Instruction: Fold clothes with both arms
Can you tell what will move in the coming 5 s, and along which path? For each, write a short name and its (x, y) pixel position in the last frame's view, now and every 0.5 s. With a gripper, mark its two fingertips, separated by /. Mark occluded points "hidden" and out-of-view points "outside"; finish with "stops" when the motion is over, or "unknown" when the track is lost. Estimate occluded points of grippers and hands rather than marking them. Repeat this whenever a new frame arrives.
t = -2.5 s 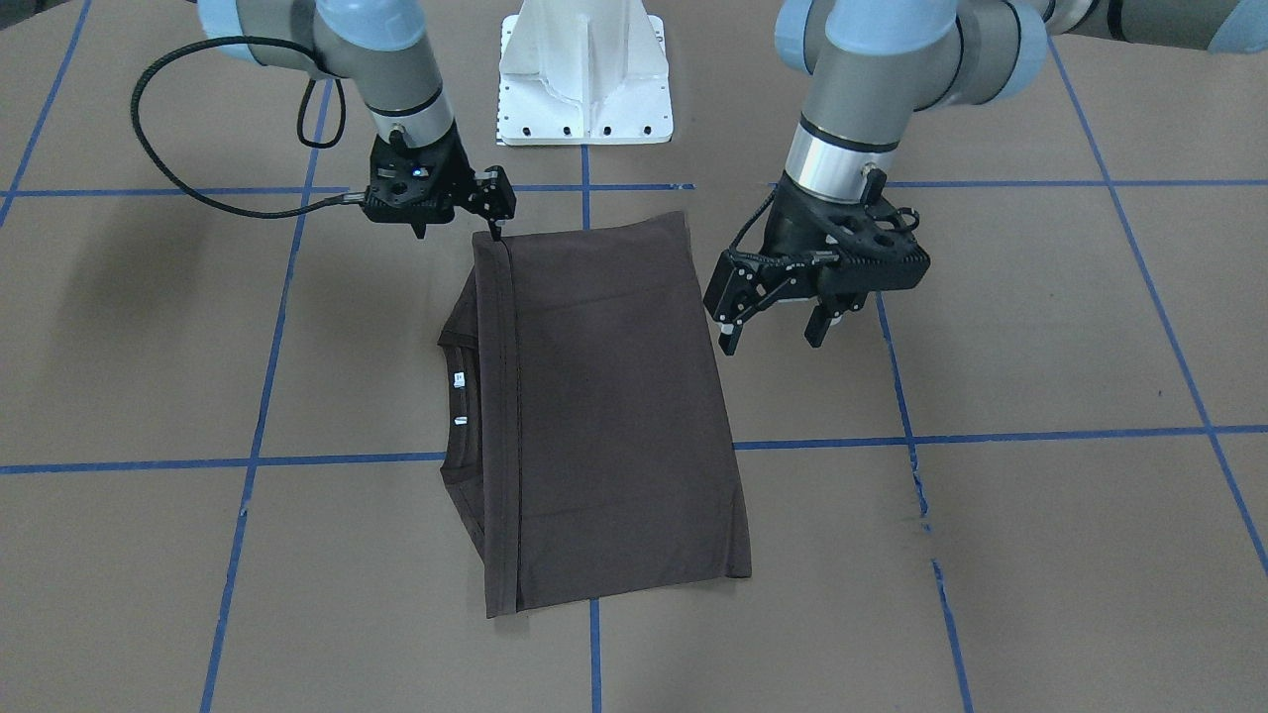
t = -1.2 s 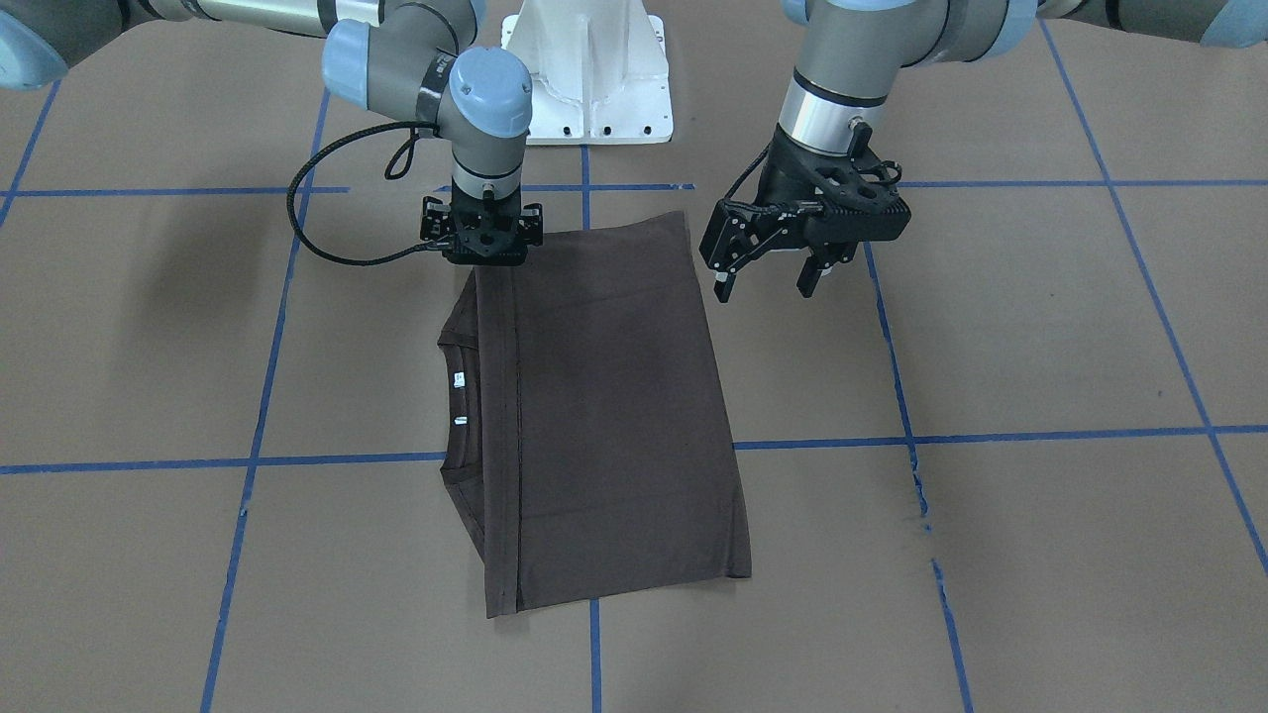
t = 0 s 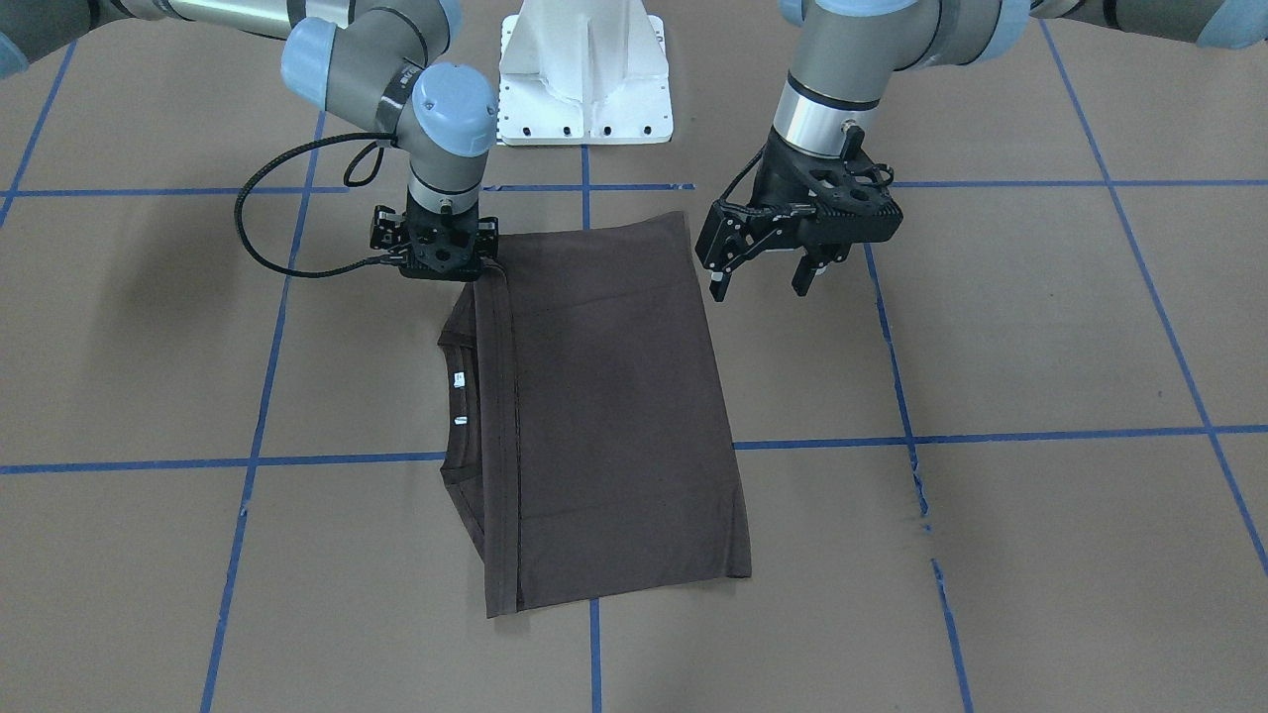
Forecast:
robot's right gripper: (465, 266)/(398, 261) (468, 264)/(399, 265) (508, 258)/(440, 268) (513, 255)/(448, 267) (509, 259)/(445, 270) (498, 266)/(433, 276) (490, 267)/(426, 276) (500, 264)/(436, 275) stops

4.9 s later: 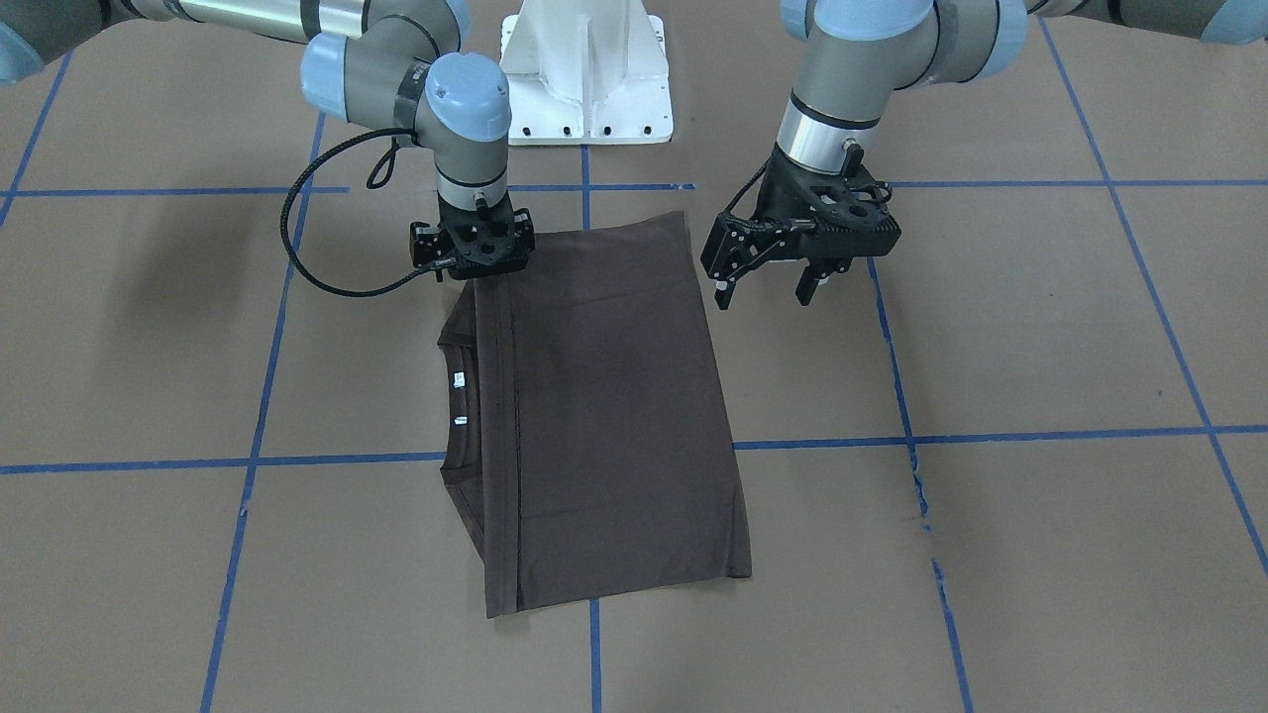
robot's right gripper: (506, 268)/(442, 278) (501, 267)/(437, 276) (484, 274)/(418, 281) (484, 275)/(417, 284) (523, 258)/(457, 279) (521, 252)/(462, 274) (514, 258)/(474, 274) (504, 265)/(485, 273) (499, 264)/(483, 271) (481, 267)/(481, 267) (453, 263)/(453, 263)

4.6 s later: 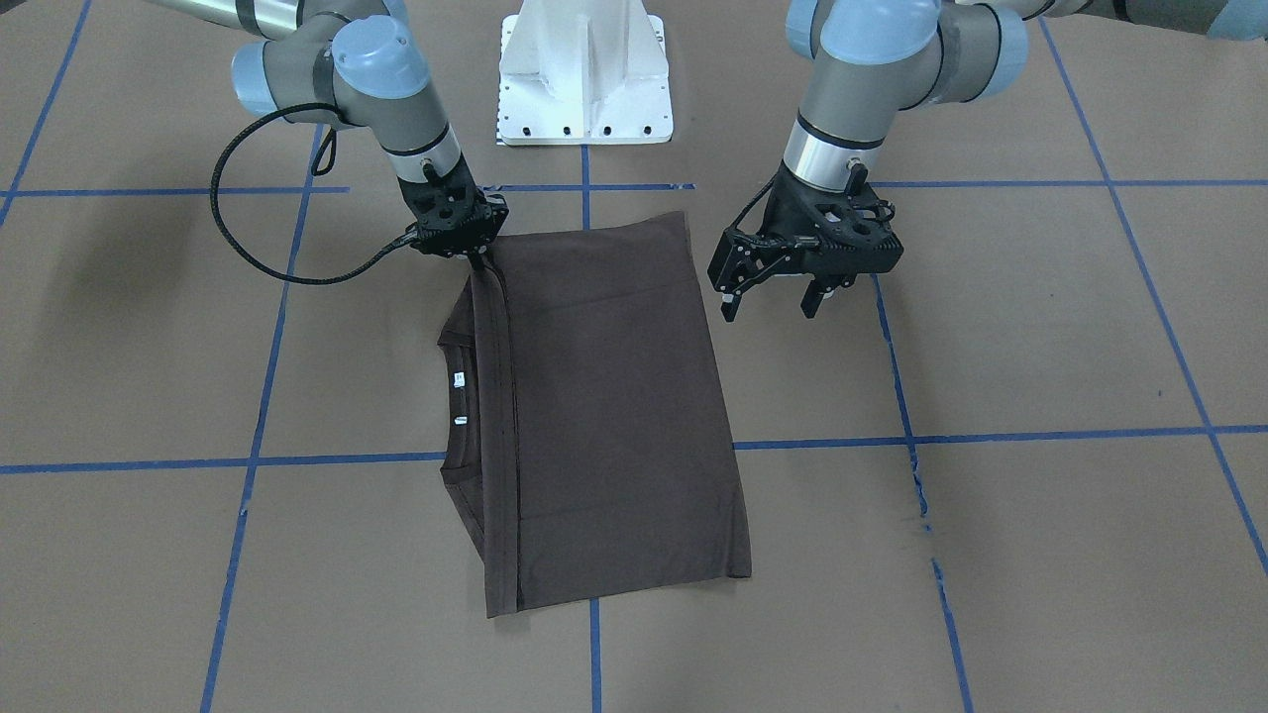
robot's left gripper: (803, 316)/(730, 318) (804, 318)/(731, 320) (804, 321)/(731, 323) (801, 326)/(728, 327) (760, 309)/(696, 316) (695, 249)/(642, 266) (681, 217)/(634, 240) (681, 209)/(638, 232) (662, 216)/(650, 222) stops
robot's right gripper: (479, 267)/(479, 267) (447, 263)/(447, 263) (429, 262)/(421, 263) (443, 259)/(394, 267) (442, 246)/(371, 260) (432, 243)/(360, 256) (431, 245)/(359, 257) (430, 247)/(358, 259) (428, 248)/(356, 260) (431, 252)/(361, 258) (462, 243)/(401, 234)

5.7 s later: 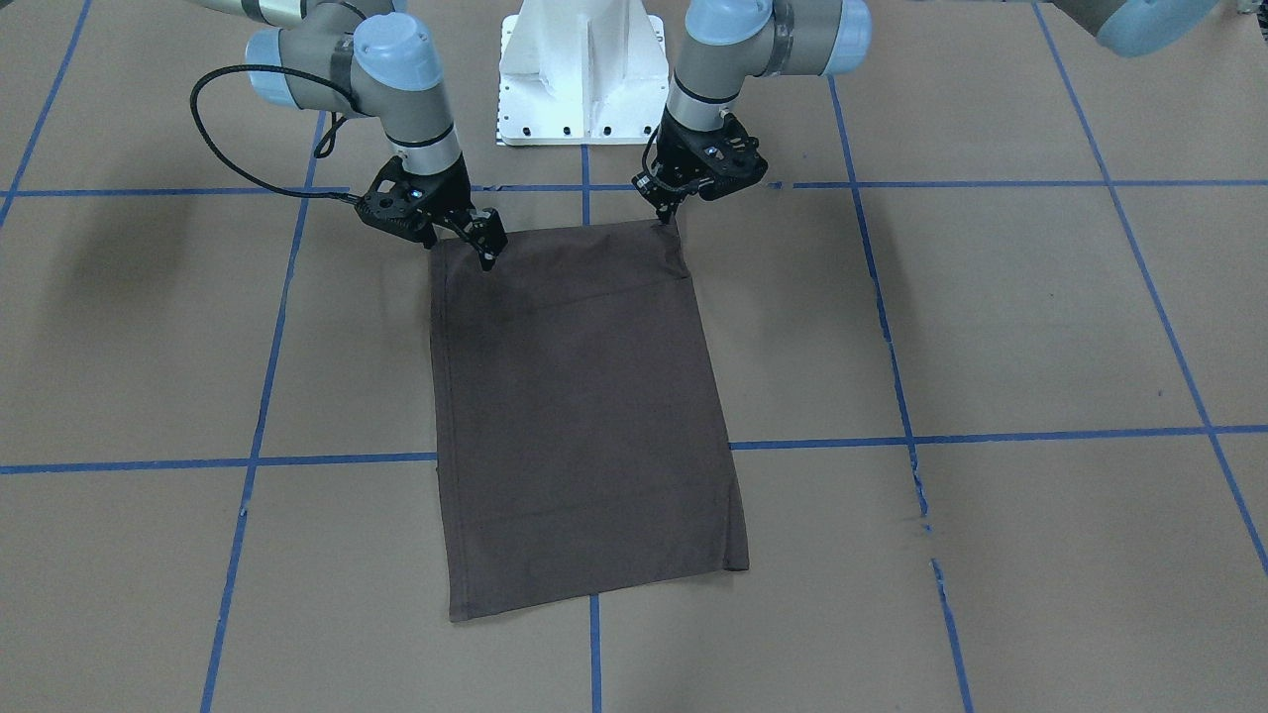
dark brown T-shirt: (580, 414) (580, 414) (580, 414) (580, 414) (580, 414) (580, 413) (580, 412) (583, 406) (584, 369) (587, 347) (589, 343)
robot's left gripper: (664, 220)/(662, 220) (664, 220)/(662, 220) (664, 218)/(663, 219) (664, 218)/(663, 218) (663, 217)/(662, 218) (663, 217)/(662, 218) (663, 218)/(662, 218) (661, 212)/(660, 213) (660, 168)/(658, 168) (664, 124)/(662, 124) (678, 171)/(676, 171)
robot's right gripper: (487, 268)/(434, 248) (487, 273)/(434, 252) (489, 270)/(435, 246) (489, 270)/(435, 246) (487, 271)/(434, 247) (478, 269)/(446, 255) (472, 266)/(468, 264) (483, 262)/(482, 261) (492, 214)/(490, 213) (494, 185)/(492, 184) (486, 249)/(484, 248)

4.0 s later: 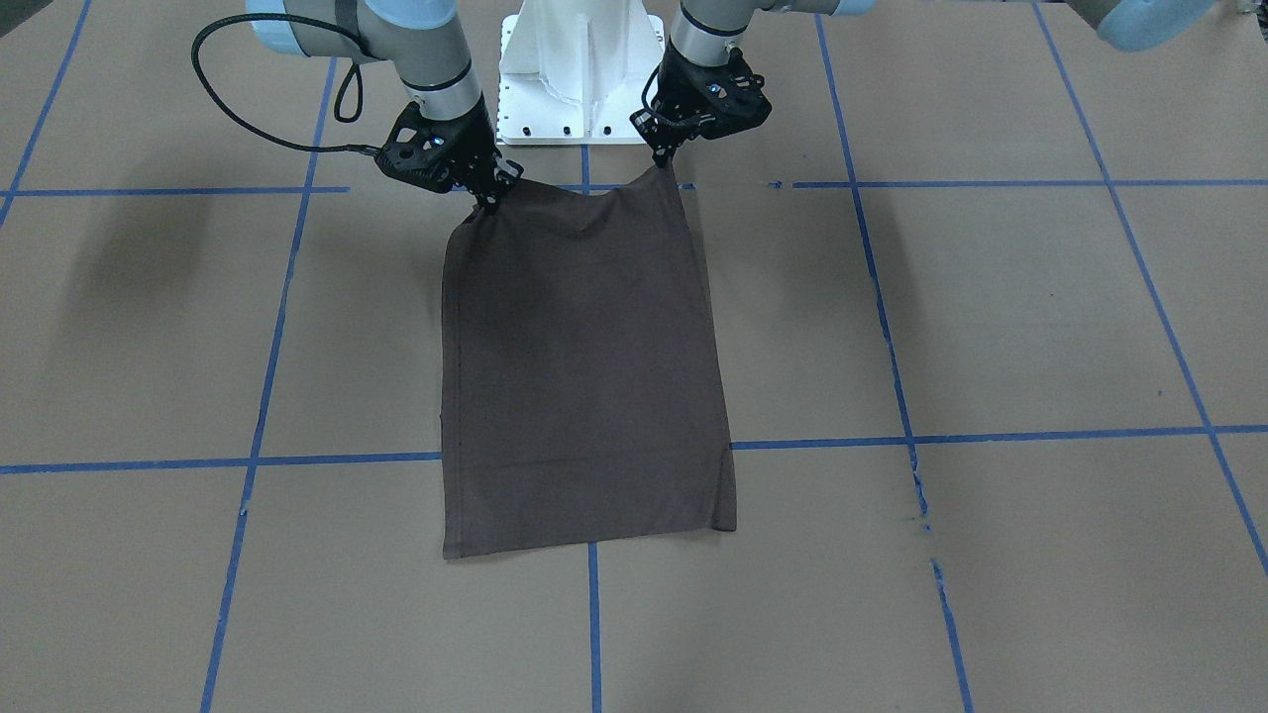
dark brown T-shirt: (584, 366) (587, 346) (589, 345) (590, 382) (590, 414) stops
robot's left gripper: (660, 165)/(659, 165) (664, 123)/(662, 124) (679, 176)/(678, 176) (704, 350)/(702, 350) (784, 460)/(749, 472) (828, 463)/(762, 477) (988, 426)/(914, 420) (1250, 358)/(1163, 338) outside outside outside
robot's right gripper: (492, 211)/(491, 210) (494, 186)/(492, 185) (485, 254)/(484, 253) (488, 390)/(487, 389) (480, 494)/(448, 474) (453, 526)/(389, 490) (244, 503)/(156, 490) outside outside outside outside

